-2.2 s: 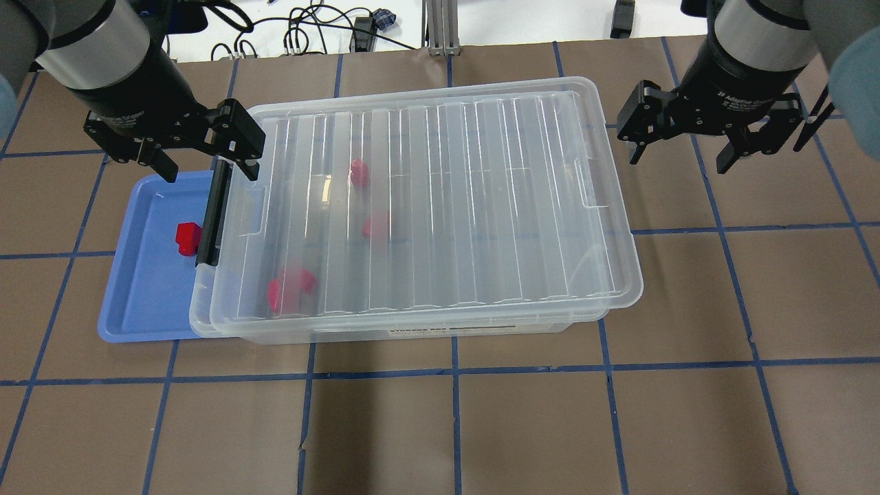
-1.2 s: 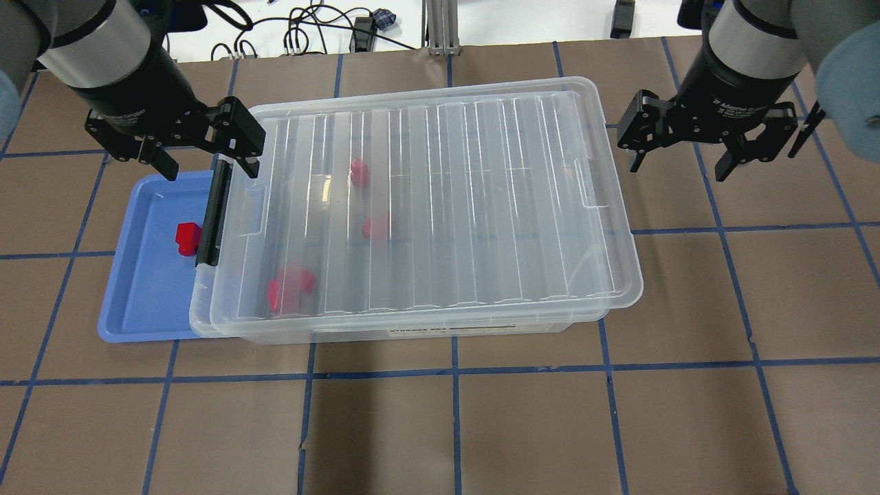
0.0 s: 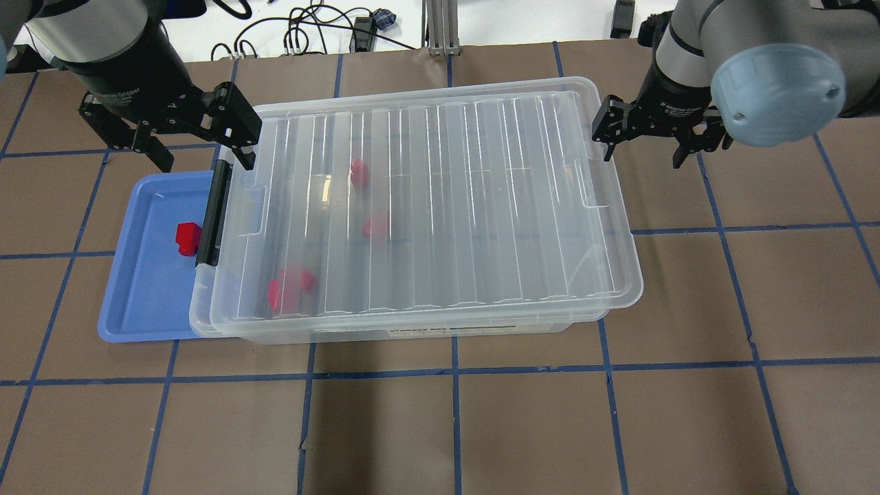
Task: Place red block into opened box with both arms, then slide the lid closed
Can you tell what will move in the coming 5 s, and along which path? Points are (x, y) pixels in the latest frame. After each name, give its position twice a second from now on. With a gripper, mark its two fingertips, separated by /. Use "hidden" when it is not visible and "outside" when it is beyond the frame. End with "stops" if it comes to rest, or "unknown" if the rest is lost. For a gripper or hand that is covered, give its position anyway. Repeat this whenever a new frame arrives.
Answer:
clear plastic lid: (425, 203) (425, 203) (437, 203) (452, 203) (466, 202) (481, 201) (490, 200) (511, 199) (530, 199) (548, 198) (555, 198)
red block: (187, 238) (187, 238) (187, 238) (187, 238) (187, 238) (187, 238) (187, 238) (186, 238) (180, 235) (169, 223) (155, 171)
robot's left gripper: (174, 166)/(249, 163) (174, 160)/(249, 158) (177, 167)/(249, 165) (142, 183)/(209, 175) (108, 194)/(163, 192) (130, 211)/(177, 210) (153, 221)/(196, 221) (163, 231)/(205, 232) (172, 239)/(201, 240) (169, 223)/(185, 224) (151, 168)/(170, 169)
robot's right gripper: (609, 156)/(673, 163) (601, 162)/(661, 169) (600, 167)/(659, 174) (613, 167)/(671, 175) (635, 164)/(693, 171) (655, 161)/(714, 168) (660, 160)/(720, 165) (687, 160)/(747, 163) (707, 161)/(767, 162) (724, 162)/(783, 162) (729, 164)/(789, 162)

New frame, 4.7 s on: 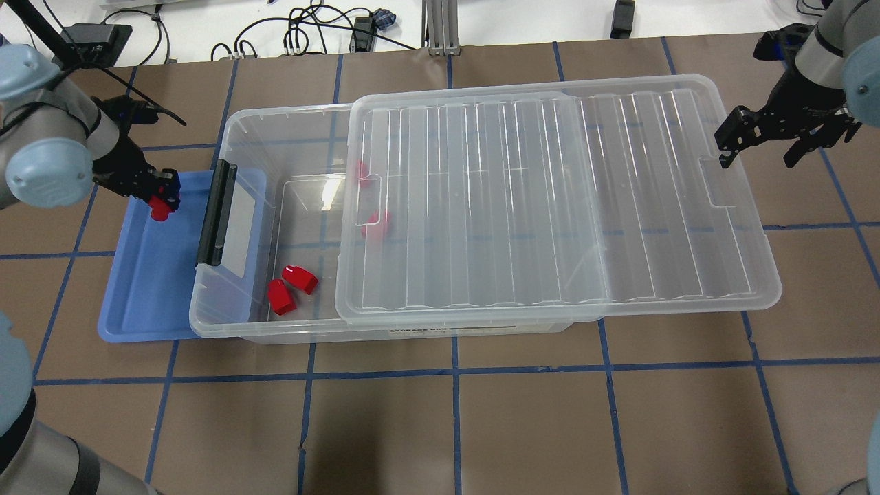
red block: (159, 205) (167, 161) (243, 163) (282, 186) (298, 219) (308, 235) stops
robot's left gripper: (159, 203)/(176, 204) (163, 155)/(183, 155) (244, 159)/(266, 158) (279, 186)/(299, 185) (295, 219)/(313, 218) (296, 235)/(320, 234) (277, 225)/(326, 222) (270, 210)/(317, 207) (231, 179)/(291, 176) (193, 132)/(265, 130) (189, 144)/(259, 150)
robot's right gripper: (726, 162)/(786, 162) (730, 164)/(790, 162) (731, 164)/(792, 161) (735, 160)/(797, 157) (753, 146)/(821, 143) (771, 136)/(846, 132) (771, 138)/(846, 134) (772, 139)/(846, 135) (769, 142)/(843, 139) (763, 154)/(835, 150) (773, 166)/(840, 167)

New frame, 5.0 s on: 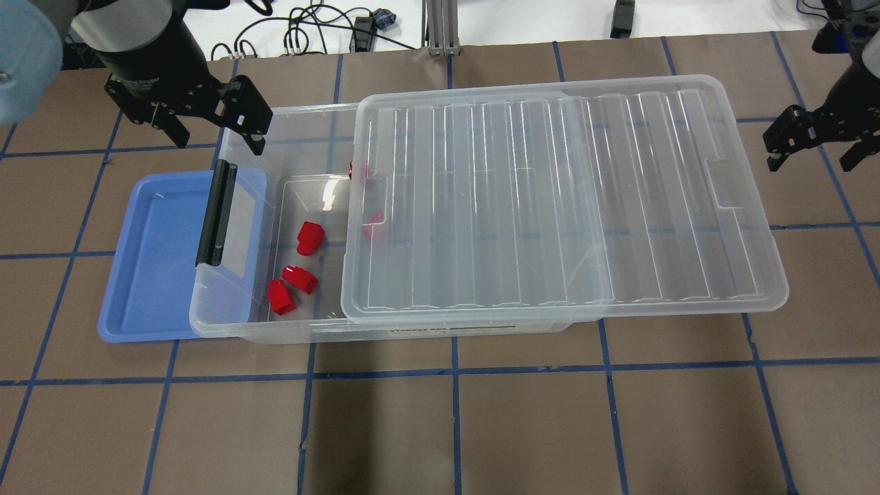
clear plastic lid: (558, 198) (558, 198) (558, 198) (558, 198) (531, 199) (496, 200) (456, 203) (433, 205) (425, 206) stops
robot's right gripper: (773, 165)/(841, 165) (764, 175)/(828, 177) (760, 176)/(823, 178) (754, 178)/(816, 180) (737, 177)/(799, 178) (694, 174)/(755, 175) (653, 175)/(714, 177) (629, 180)/(688, 182) (623, 180)/(683, 181) (617, 181)/(677, 181) (628, 156)/(691, 156)

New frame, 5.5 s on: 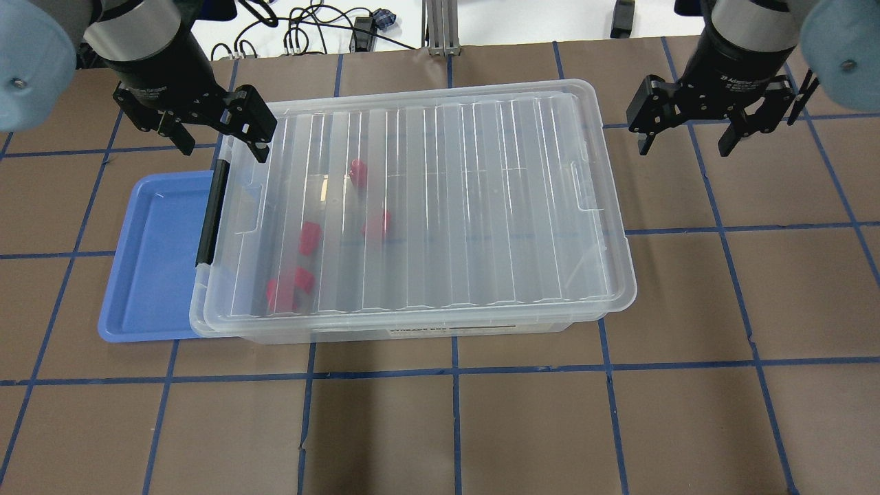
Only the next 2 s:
robot's right gripper: (644, 150)/(718, 151) (634, 165)/(711, 165) stops

